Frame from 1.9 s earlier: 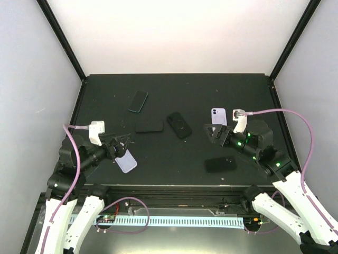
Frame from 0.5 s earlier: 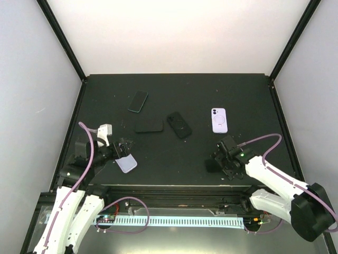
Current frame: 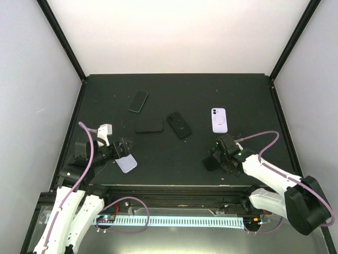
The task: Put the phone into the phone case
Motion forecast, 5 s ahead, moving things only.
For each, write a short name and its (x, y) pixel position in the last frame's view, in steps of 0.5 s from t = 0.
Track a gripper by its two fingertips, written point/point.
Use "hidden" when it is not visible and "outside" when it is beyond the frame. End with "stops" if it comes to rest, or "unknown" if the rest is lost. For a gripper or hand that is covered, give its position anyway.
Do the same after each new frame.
black phone: (218, 160) (207, 151) (204, 151) (203, 151) (202, 151) (191, 151) (175, 158) (162, 164) (157, 164) (156, 162) (157, 157)
robot's left gripper: (119, 143)/(134, 140) (120, 145)/(135, 141) (121, 146)/(136, 142) (125, 150)/(138, 145) (130, 152)/(141, 146) (133, 148)/(143, 145) (139, 146)/(147, 143) (143, 150)/(149, 148) (147, 151)/(148, 151) (147, 151)/(148, 151) (146, 147)/(147, 147)
robot's right gripper: (212, 151)/(224, 165) (199, 143)/(214, 150) (196, 149)/(211, 151) (195, 154)/(210, 153) (195, 153)/(209, 153) (184, 155)/(196, 151) (169, 161)/(178, 151) (158, 171)/(164, 157) (155, 170)/(159, 155) (157, 168)/(163, 150) (158, 168)/(162, 155)

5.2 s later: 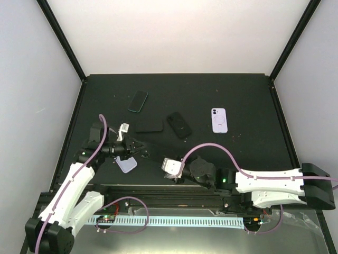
black phone: (157, 154) (155, 151) (154, 153) (157, 152) (163, 148) (167, 146) (169, 146) (173, 142) (181, 137) (186, 140) (187, 142)
lavender phone case: (125, 158) (125, 158) (125, 158) (125, 158) (125, 158) (125, 158) (125, 158) (126, 157) (136, 156) (153, 157) (162, 158)
robot's left gripper: (145, 146)/(146, 146) (141, 146)/(142, 145) (140, 149)/(140, 148) (136, 154)/(138, 142) (117, 161)/(126, 147) (106, 168)/(114, 159) (112, 163)/(118, 157) (116, 160)/(117, 159) (128, 157)/(128, 157) (145, 156)/(145, 156) (154, 157)/(155, 157)
robot's right gripper: (160, 166)/(163, 156) (160, 163)/(162, 155) (159, 158)/(159, 155) (160, 157)/(160, 156) (166, 153)/(167, 152) (170, 151)/(171, 150) (172, 152)/(173, 151) (176, 149)/(177, 148) (186, 139)/(187, 138) (190, 143)/(191, 143) (190, 146)/(191, 146)

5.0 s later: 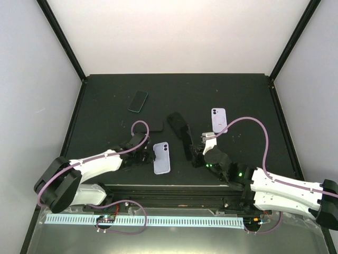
black phone: (187, 142) (182, 141) (176, 138) (173, 138) (171, 140) (165, 149) (161, 155) (157, 159) stops
robot's left gripper: (153, 157)/(155, 157) (155, 144)/(162, 143) (163, 144)/(163, 144) (167, 145)/(166, 145) (165, 147)/(165, 147) (159, 154)/(159, 154) (152, 166)/(153, 166) (154, 163)/(154, 163) (153, 162)/(154, 162) (154, 160)/(155, 160) (154, 159)/(154, 159)
robot's right gripper: (190, 146)/(191, 146) (186, 144)/(187, 144) (182, 141)/(183, 141) (179, 140)/(179, 140) (180, 141)/(181, 142) (181, 142)/(190, 141) (175, 154)/(181, 153) (168, 157)/(172, 157) (167, 159)/(170, 159) (169, 161)/(172, 161) (168, 164)/(170, 163)

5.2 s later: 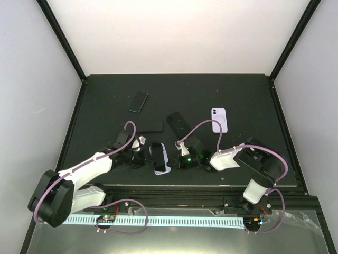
robot's left gripper: (154, 160)/(154, 160) (155, 161)/(156, 160) (155, 161)/(156, 161) (154, 162)/(156, 161) (147, 162)/(154, 159) (144, 157)/(150, 155) (148, 157)/(150, 156) (149, 157)/(150, 156) (150, 157)/(151, 156) (154, 159)/(155, 158) (153, 159)/(154, 158)
robot's right gripper: (167, 164)/(169, 164) (165, 166)/(168, 166) (166, 166)/(168, 166) (166, 166)/(168, 166) (167, 165)/(169, 165) (163, 157)/(167, 157) (161, 155)/(165, 155) (159, 153)/(164, 154) (161, 152)/(165, 154) stops

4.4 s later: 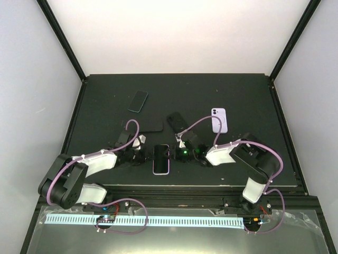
robot's left gripper: (153, 159)/(155, 158) (153, 159)/(154, 158) (152, 159)/(153, 158) (151, 161)/(155, 159) (144, 144)/(148, 141) (146, 140)/(145, 141) (150, 142)/(149, 142) (150, 141)/(150, 141) stops
robot's right gripper: (163, 154)/(169, 156) (162, 153)/(168, 155) (161, 153)/(164, 154) (163, 153)/(164, 154) (166, 149)/(167, 149) (170, 151)/(170, 151) (168, 149)/(168, 149) stops

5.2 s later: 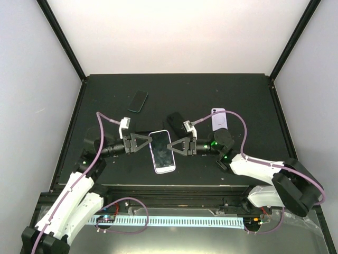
black phone: (162, 152) (163, 139) (163, 137) (163, 142) (164, 147) (164, 150) (165, 153) (165, 154) (167, 156) stops
lavender phone case: (162, 152) (163, 139) (163, 137) (163, 142) (164, 147) (164, 150) (165, 153) (165, 154) (167, 156) stops
robot's left gripper: (150, 140)/(151, 139) (152, 148)/(152, 147) (155, 151)/(156, 151) (155, 152)/(156, 151) (154, 143)/(156, 142) (154, 142)/(155, 142) (152, 142)/(154, 142) (154, 144)/(155, 144) (155, 145)/(155, 145) (154, 149)/(154, 150) (154, 146)/(154, 147)
robot's right gripper: (167, 146)/(167, 146) (170, 135)/(170, 135) (169, 134)/(169, 134) (169, 135)/(169, 136) (169, 143)/(169, 143) (170, 145)/(170, 145) (171, 149)/(170, 149) (171, 149)/(171, 149) (173, 150)/(172, 150) stops

